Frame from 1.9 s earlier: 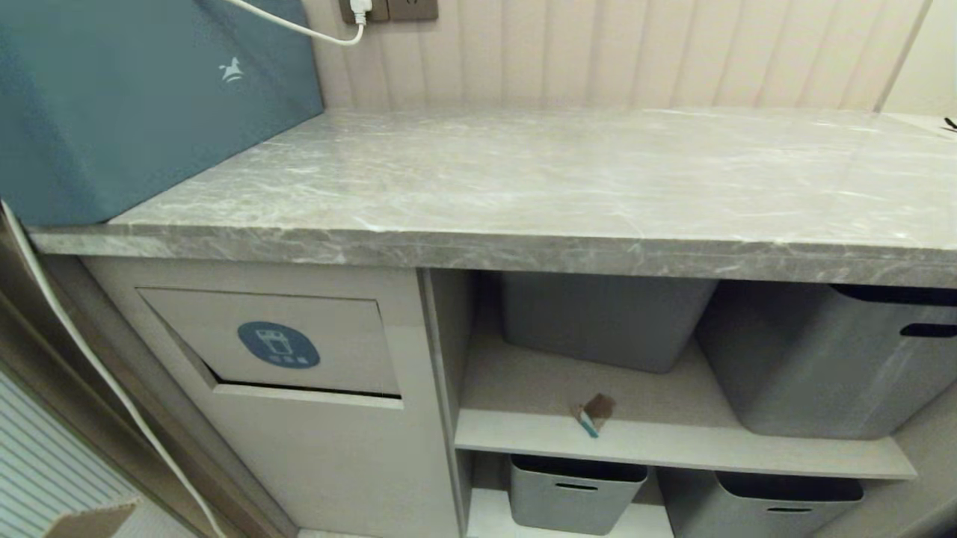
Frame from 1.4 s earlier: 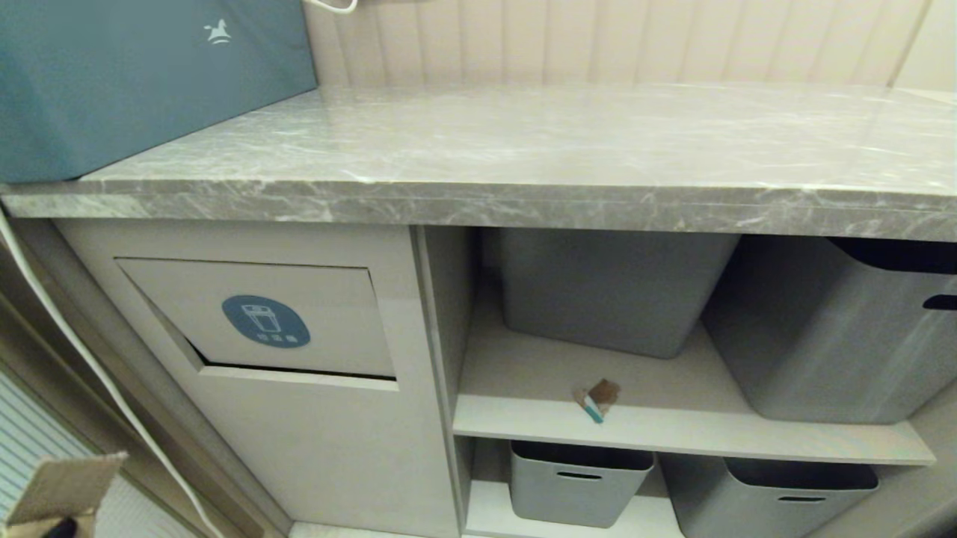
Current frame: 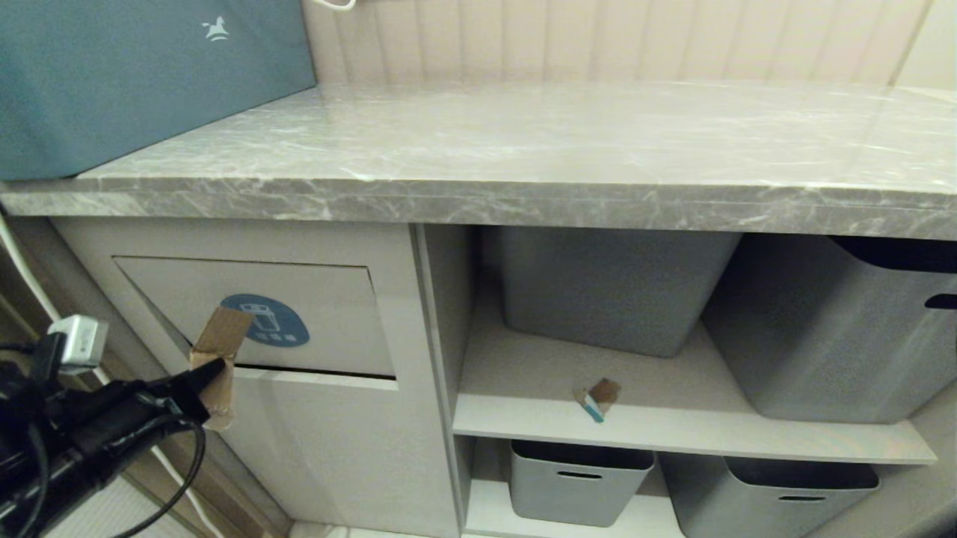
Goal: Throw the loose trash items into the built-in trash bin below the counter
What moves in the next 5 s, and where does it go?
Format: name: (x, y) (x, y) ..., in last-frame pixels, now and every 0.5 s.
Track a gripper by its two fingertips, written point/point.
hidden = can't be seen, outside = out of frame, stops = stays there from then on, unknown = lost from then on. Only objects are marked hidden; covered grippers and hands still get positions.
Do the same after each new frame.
brown cardboard piece: (217, 368) (254, 351) (274, 344) (299, 342) (330, 341) (339, 344) (338, 346) (341, 349) (348, 359) (347, 360) hidden
trash bin flap with blue label: (259, 317) (259, 308) (259, 300) (259, 296) (259, 293) (259, 296) (259, 297) (259, 297) (259, 296) (259, 303) (259, 309)
robot's left gripper: (216, 356)/(218, 356) (253, 334)/(254, 334) (265, 328)/(281, 324) (265, 328)/(303, 318) (283, 324)/(325, 312) (285, 325)/(333, 316) (281, 326)/(332, 319) (285, 323)/(336, 321) (274, 314)/(326, 318) (267, 341)/(320, 343) (231, 358)/(275, 357)

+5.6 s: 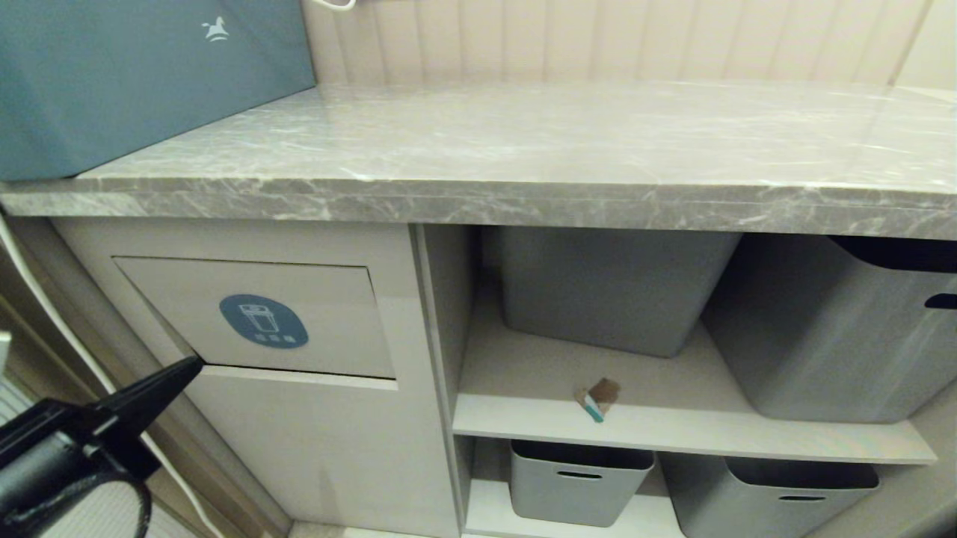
blue and brown carton scrap: (597, 399) (597, 399) (597, 399) (597, 399) (597, 399) (597, 399) (597, 399) (597, 399) (597, 399) (596, 395) (591, 375)
trash bin flap with blue label: (259, 317) (259, 317) (259, 317) (259, 317) (259, 317) (259, 317) (259, 317) (259, 317) (259, 317) (263, 312) (281, 292)
robot's left gripper: (191, 353)/(193, 353) (81, 494)/(83, 494) outside outside stops

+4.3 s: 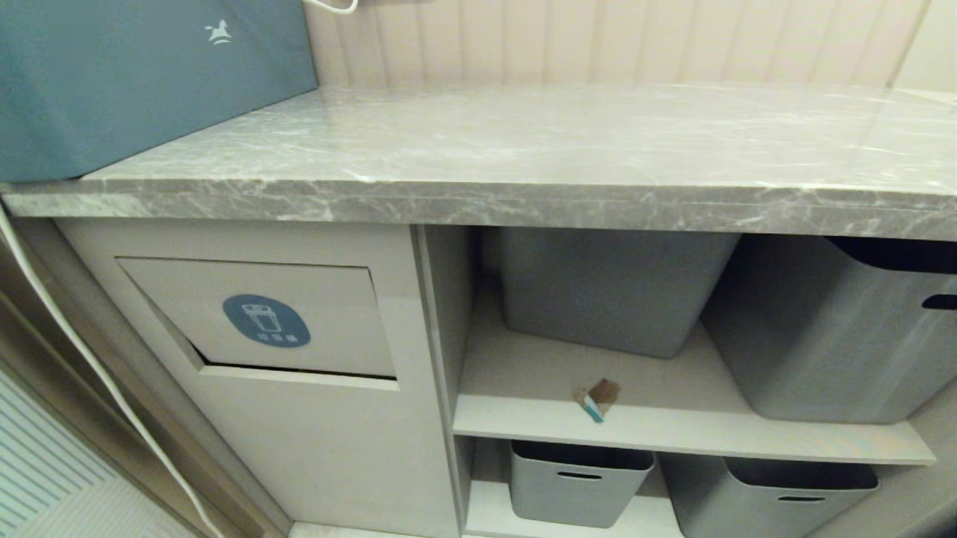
blue and brown carton scrap: (597, 399) (593, 385) (586, 354) (586, 354) (586, 354) (586, 354) (592, 342) (600, 329) stops
trash bin flap with blue label: (259, 317) (272, 302) (299, 273) (299, 273) (299, 273) (299, 273) (280, 259) (249, 241) (235, 233) stops

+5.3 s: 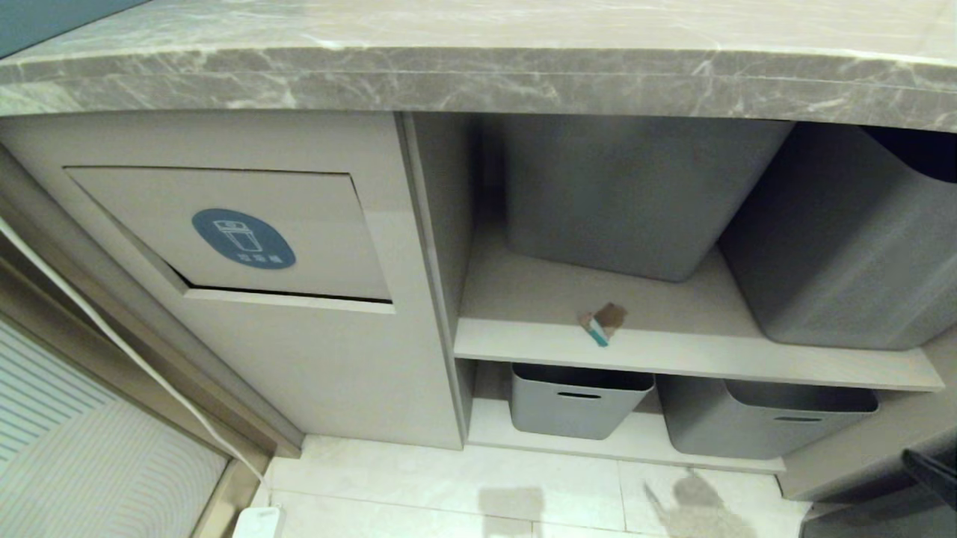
blue and brown carton scrap: (603, 324) (603, 324) (603, 324) (603, 324) (603, 324) (590, 327) (581, 331) (548, 344) (494, 380) (490, 393) (495, 383)
robot's right gripper: (896, 451)/outside (724, 416)/(774, 379) (620, 392)/(666, 356) (554, 346)/(603, 316) (551, 340)/(601, 319) (557, 335)/(567, 332) (565, 329)/(567, 329) (544, 334)/(546, 333) (471, 383)/(473, 382) (477, 405)/(479, 404) (484, 385)/(486, 384)

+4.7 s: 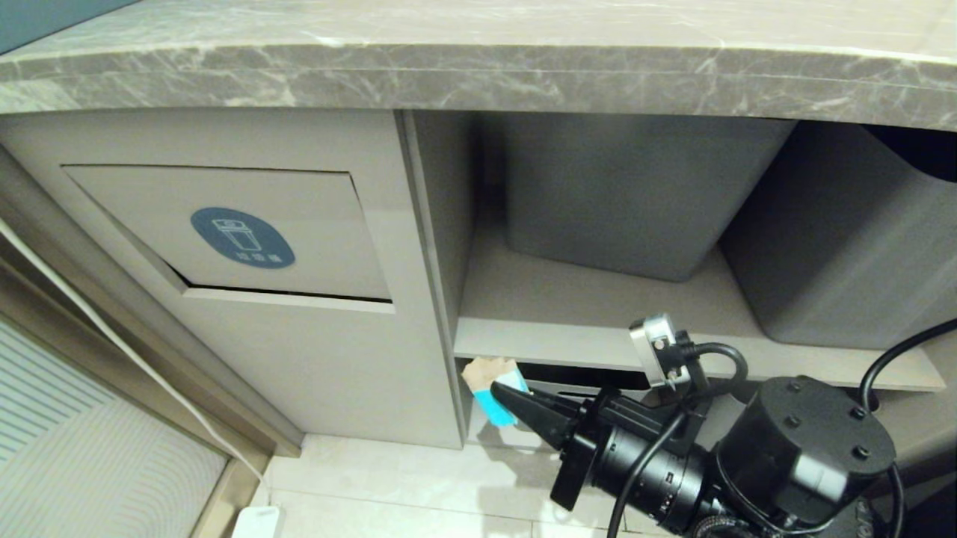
blue and brown carton scrap: (496, 390) (495, 379) (487, 374) (469, 366) (449, 383) (422, 426) (415, 442) (410, 456) (412, 461) stops
robot's left gripper: outside outside outside (205, 440)/(221, 484) (310, 471)/outside (352, 390)/(390, 506) (394, 352)/(432, 474) (429, 359)/(467, 498) (437, 406)/outside (423, 404)/outside (425, 405)/outside
robot's right gripper: (485, 393)/(486, 392) (483, 383)/(485, 382) (478, 373)/(480, 371) (454, 370)/(456, 368) (437, 387)/(439, 385) (406, 437)/(408, 434) (399, 463)/(400, 460) (391, 478)/(393, 475) stops

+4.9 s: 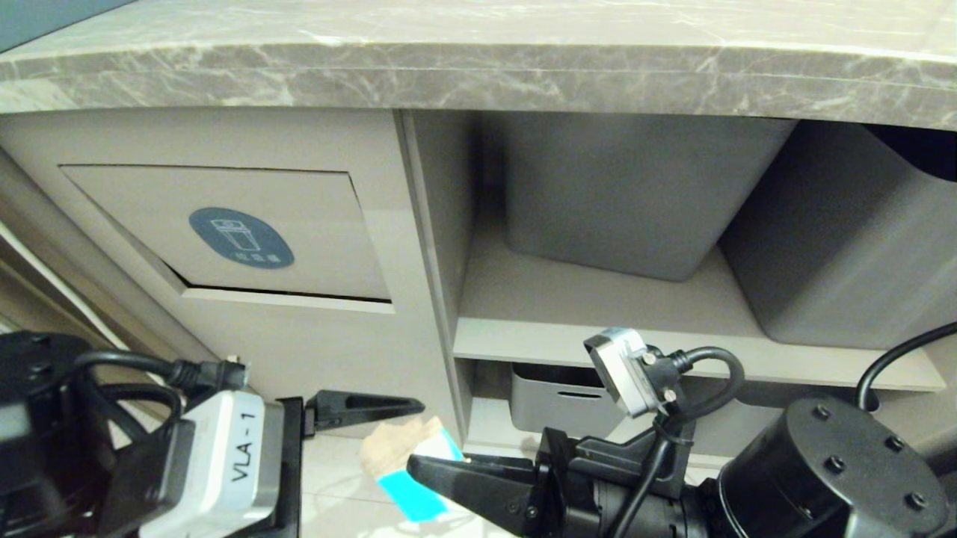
blue and brown carton scrap: (414, 465) (407, 475) (405, 485) (388, 479) (358, 471) (326, 469) (293, 468) (234, 471) (217, 471) (157, 445) (127, 370)
robot's left gripper: (424, 397)/outside (438, 451)/(445, 485) (444, 489)/(445, 495) (427, 478)/(428, 483) (387, 432)/(389, 435) (362, 424)/(364, 427) (337, 434)/(339, 435) (277, 432)/(279, 433) (258, 424)/(260, 425) (188, 393)/(190, 393) (126, 308)/(129, 307)
robot's right gripper: (397, 479)/(398, 476) (396, 483)/(398, 480) (393, 489)/(403, 475) (405, 440)/(443, 406) (531, 317)/(534, 317) (666, 317)/(667, 317) (881, 347)/(883, 348) (917, 508)/(920, 508) outside outside outside

